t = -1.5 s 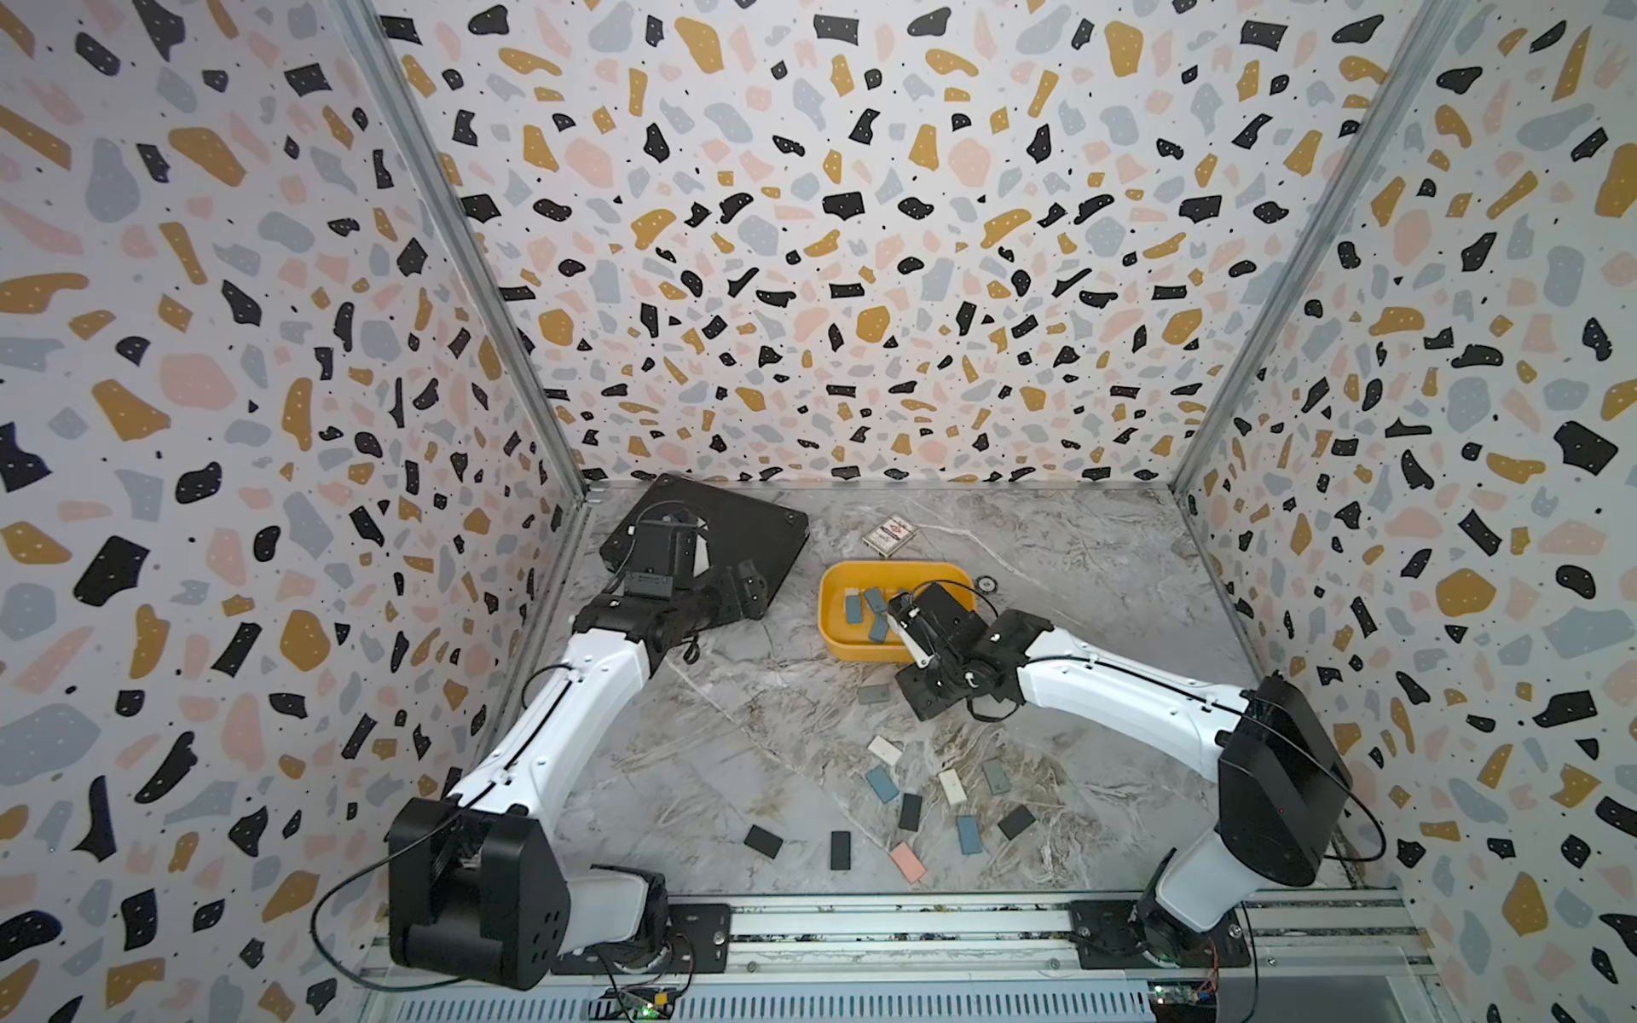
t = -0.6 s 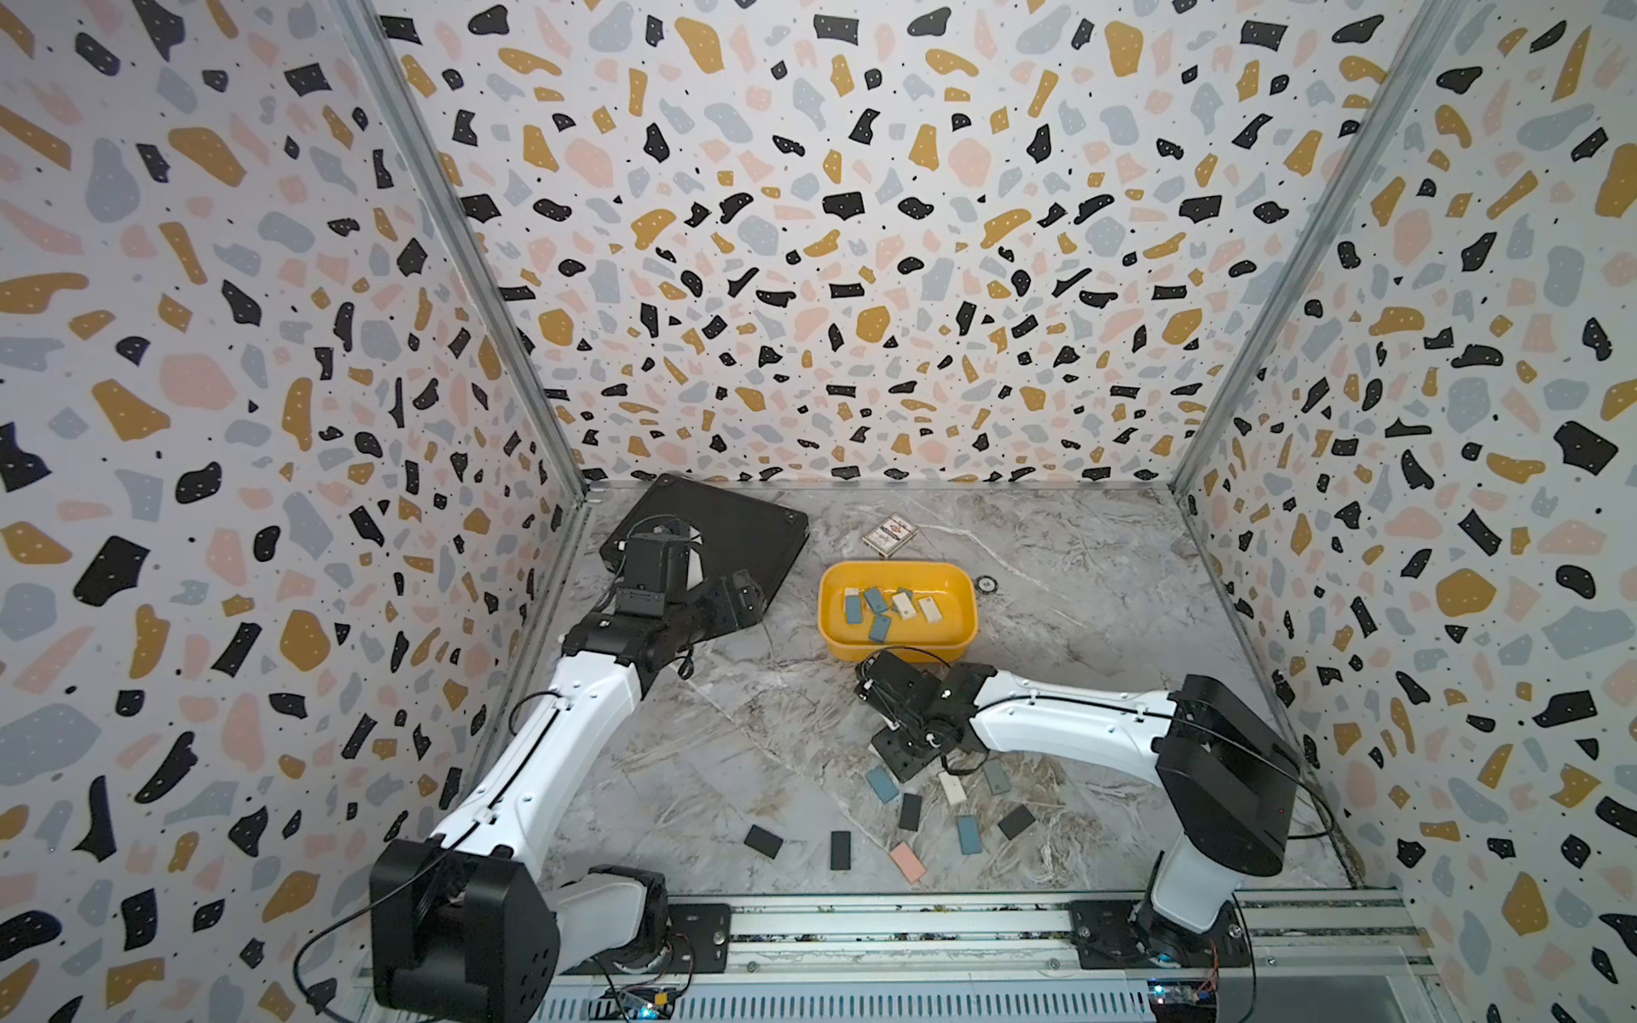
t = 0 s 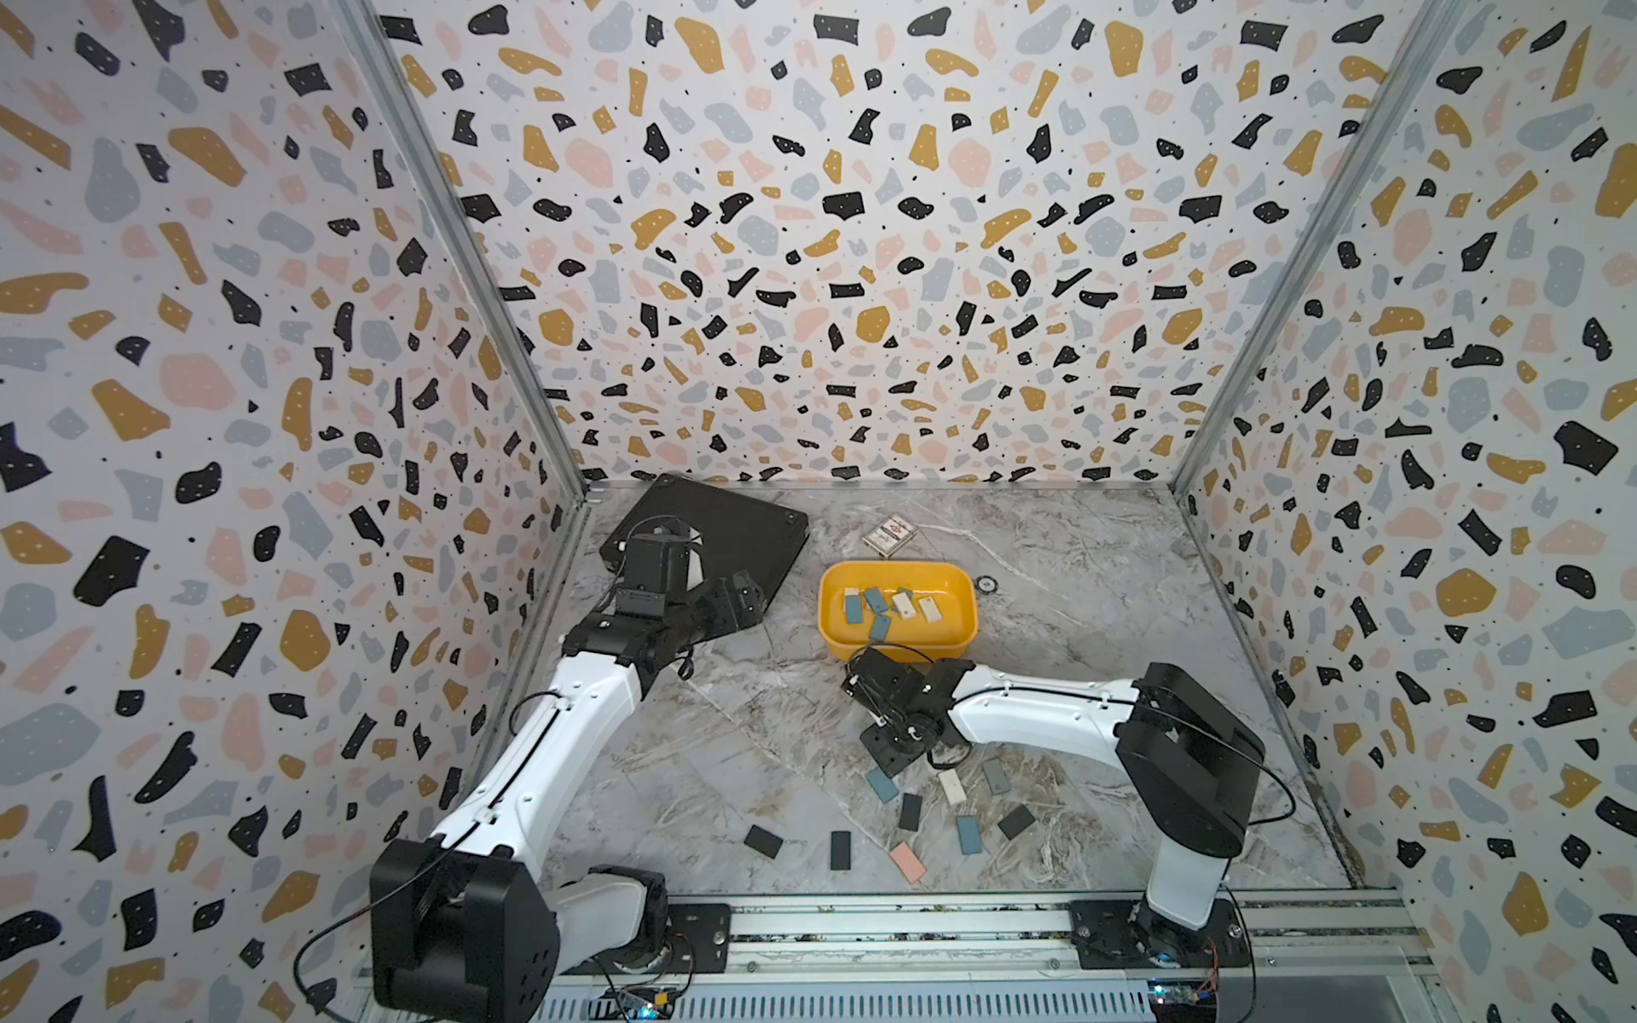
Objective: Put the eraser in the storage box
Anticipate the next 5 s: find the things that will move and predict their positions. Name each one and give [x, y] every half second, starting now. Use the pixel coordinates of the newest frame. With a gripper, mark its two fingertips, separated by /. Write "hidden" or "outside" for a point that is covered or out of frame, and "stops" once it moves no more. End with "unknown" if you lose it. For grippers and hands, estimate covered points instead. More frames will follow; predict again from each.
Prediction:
robot's right gripper: [874, 753]/[903, 734] [871, 754]/[897, 737] [875, 747]/[887, 739] [878, 715]/[890, 707] [894, 628]/[907, 622] [898, 577]/[911, 572] [894, 592]/[906, 588] [895, 588]/[906, 584] [894, 593]/[905, 589] [887, 594]/[910, 586] [887, 634]/[919, 617]

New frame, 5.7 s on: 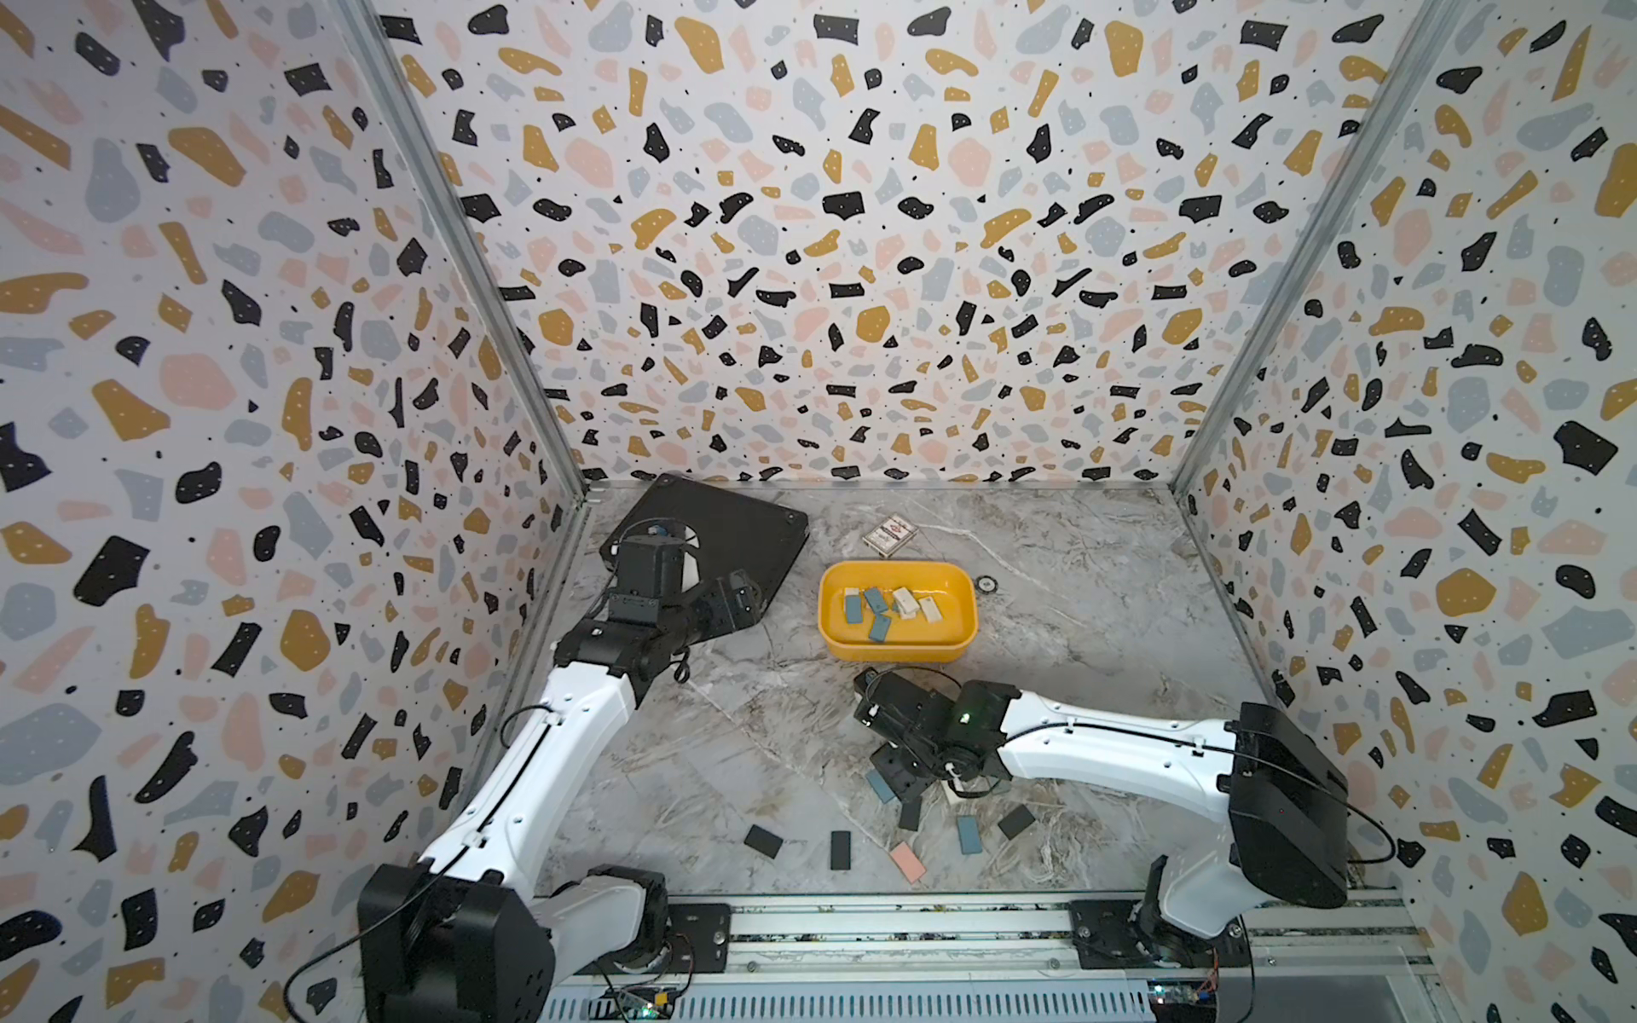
robot's right gripper: [882, 770]/[913, 748] [877, 791]/[907, 770] [870, 798]/[898, 779] [870, 792]/[882, 784] [872, 760]/[883, 752] [901, 652]/[914, 646] [920, 587]/[932, 583] [901, 586]/[912, 582] [875, 579]/[886, 575] [868, 595]/[879, 591] [861, 597]/[881, 590]

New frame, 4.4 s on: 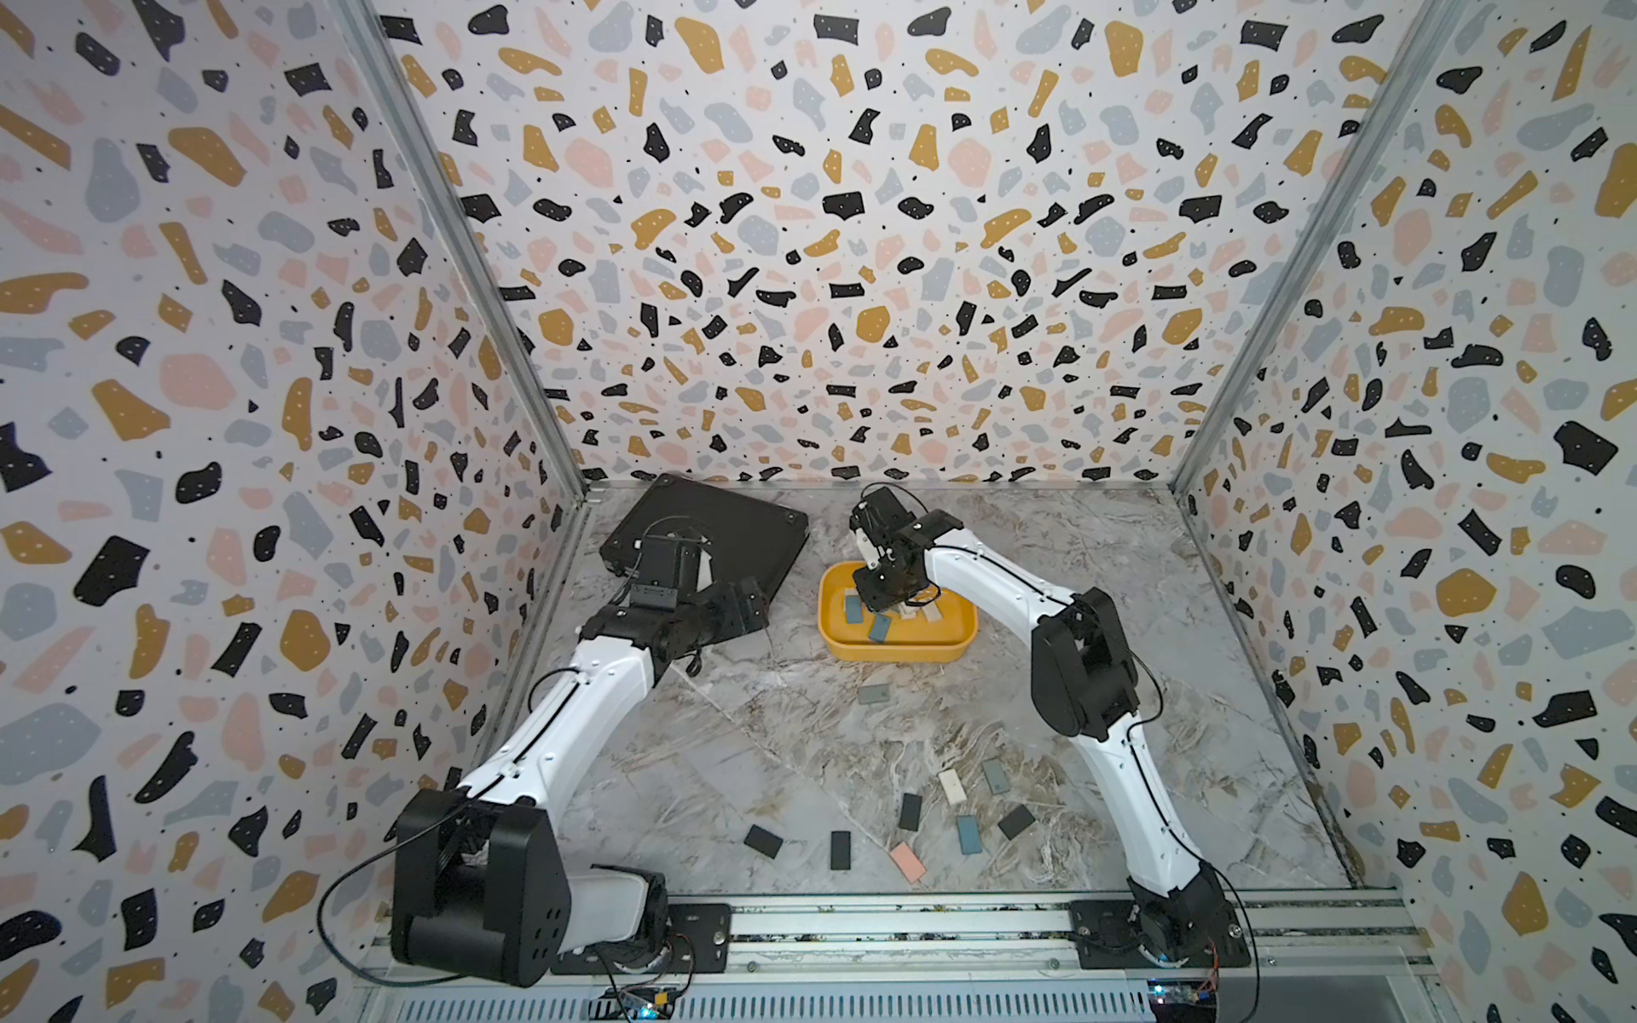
robot's right gripper: [868, 592]/[878, 588] [863, 595]/[881, 590] [869, 600]/[894, 590] [936, 691]/[966, 679] [940, 747]/[970, 736] [942, 763]/[972, 753] [938, 786]/[967, 774] [934, 793]/[959, 783] [940, 780]/[953, 775] [877, 637]/[890, 632] [849, 602]/[860, 598]

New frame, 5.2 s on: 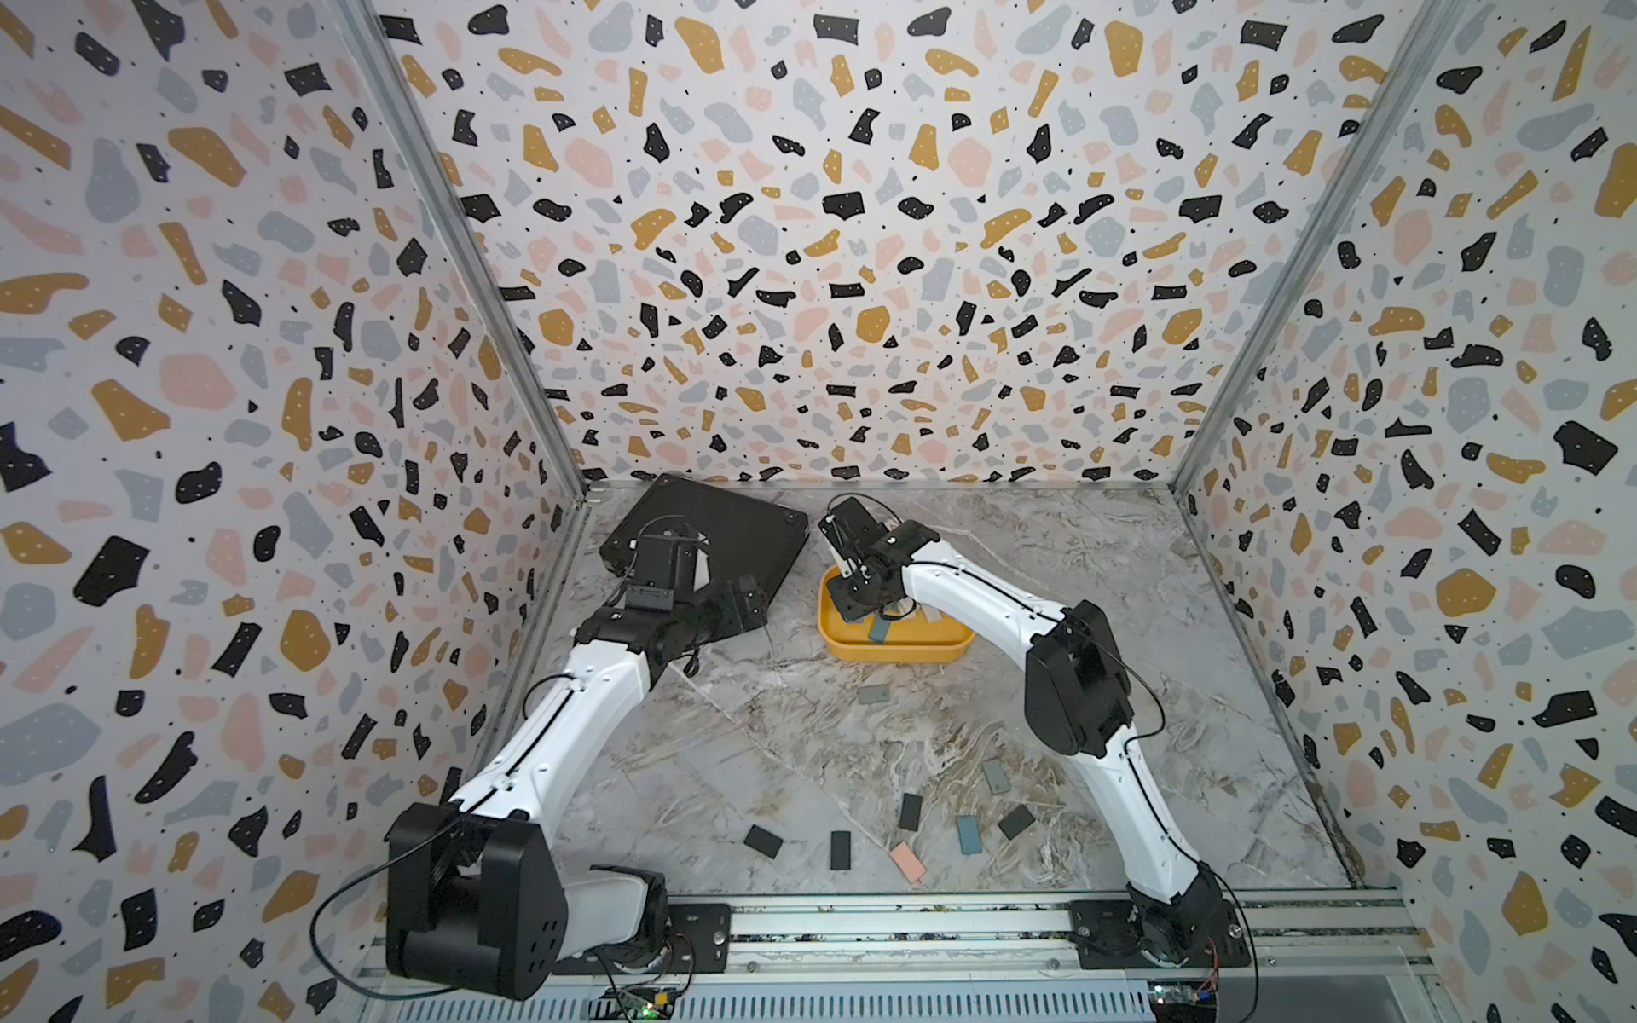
robot's right gripper: [844, 596]/[855, 592] [843, 600]/[854, 596] [837, 603]/[858, 595] [852, 598]/[882, 585] [870, 705]/[900, 683] [872, 725]/[902, 706] [873, 718]/[902, 701] [859, 712]/[886, 697] [845, 735]/[871, 718] [847, 715]/[874, 695] [840, 710]/[865, 692]

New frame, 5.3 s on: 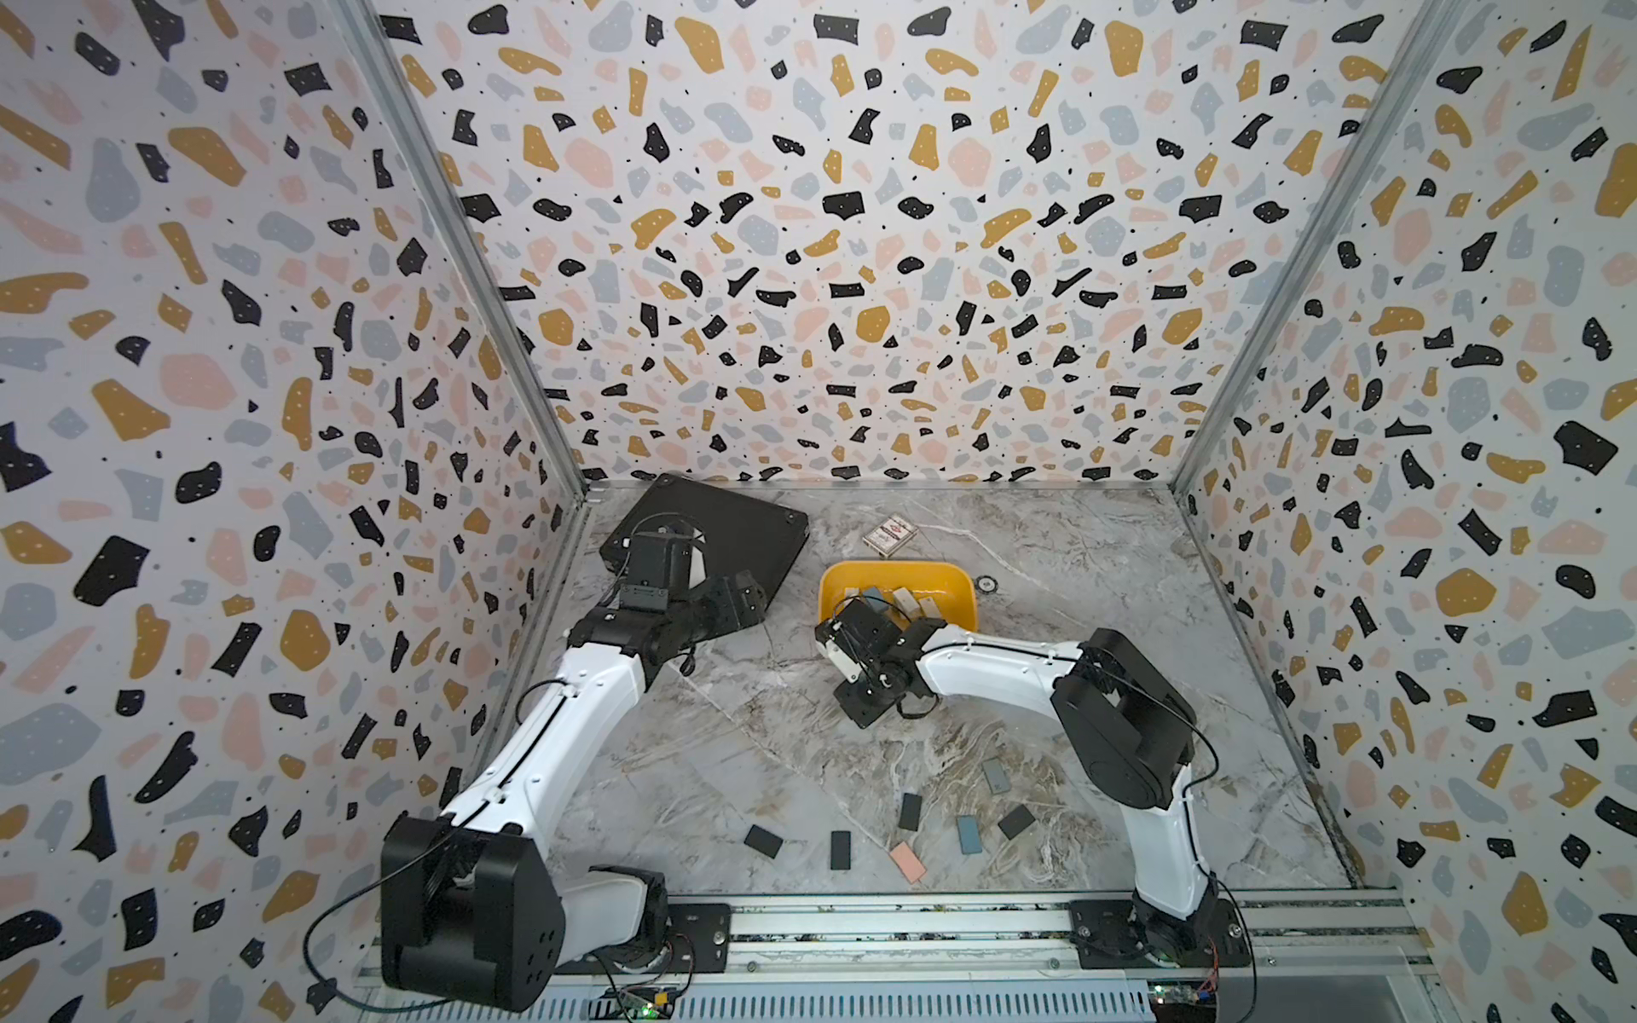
robot's right gripper: [846, 706]/[859, 697] [849, 672]/[859, 664] [858, 575]/[869, 570] [855, 597]/[865, 591] [866, 590]/[877, 585] [863, 599]/[876, 593] [863, 599]/[887, 588] [903, 637]/[935, 626] [964, 736]/[999, 731] [975, 762]/[1011, 756] [975, 777]/[1008, 773]

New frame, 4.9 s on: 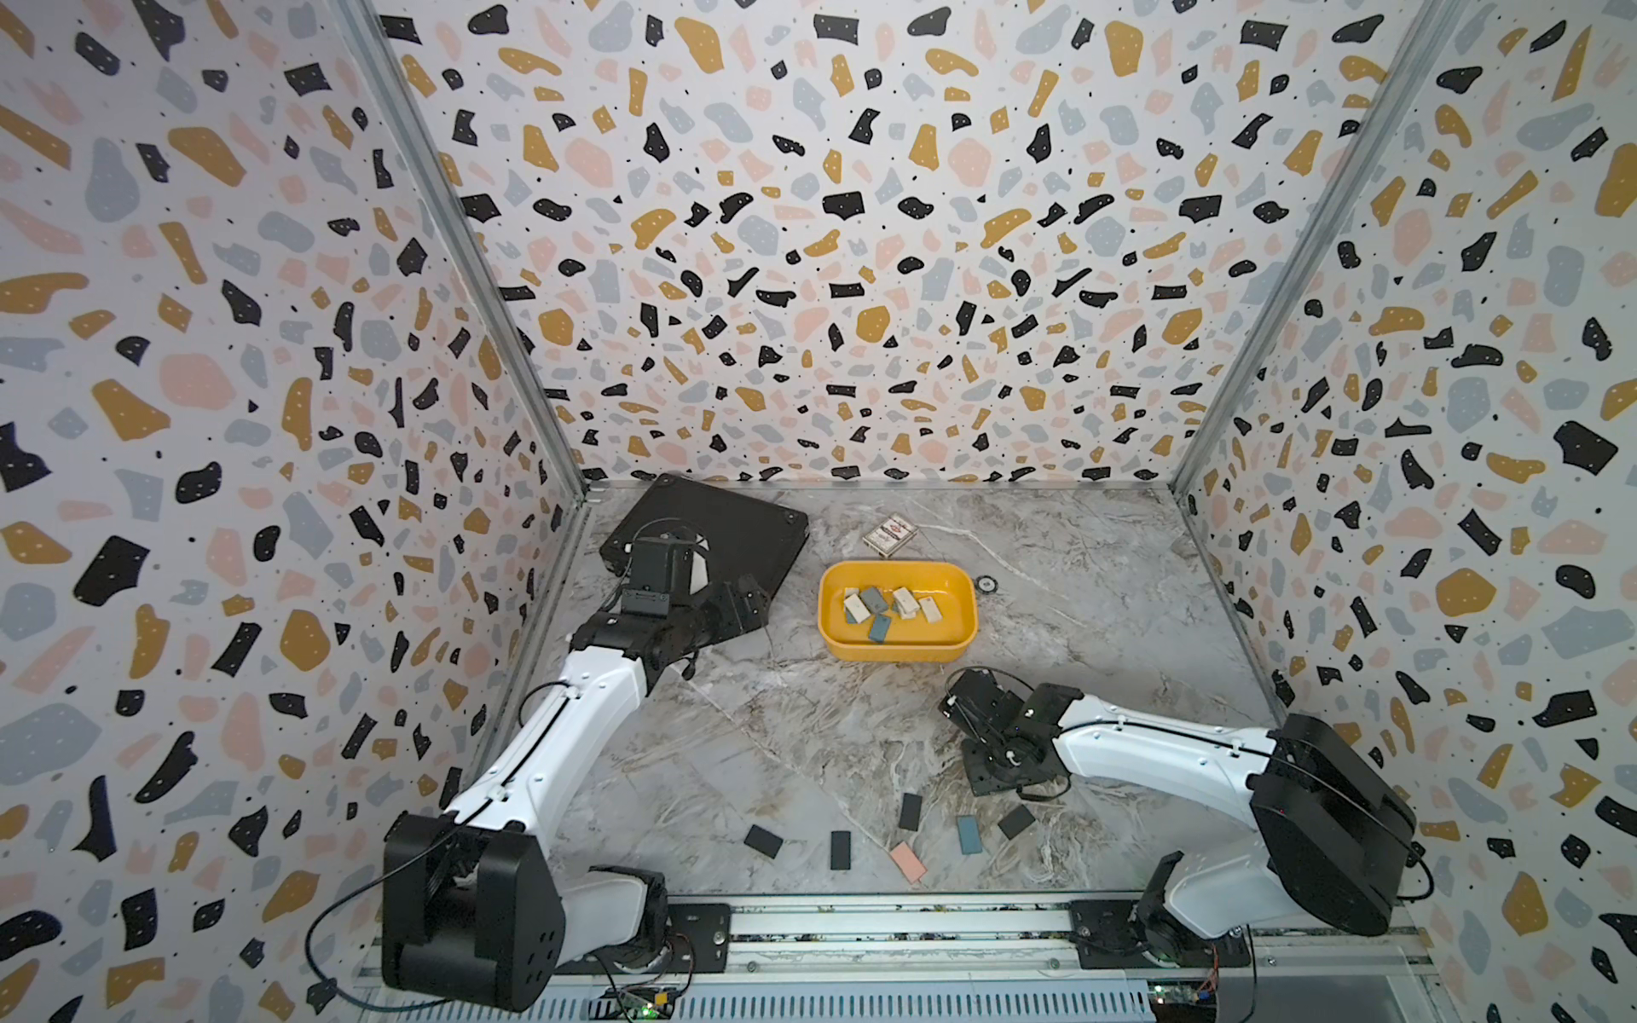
robot's right gripper: [974, 773]/[1007, 769] [978, 780]/[1001, 778] [983, 768]/[996, 766] [922, 623]/[935, 620] [917, 601]/[929, 598] [936, 594]/[948, 593] [934, 598]/[947, 596] [926, 596]/[949, 593] [950, 593]/[981, 591] [1028, 757]/[1063, 764] [1016, 809]/[1048, 819]

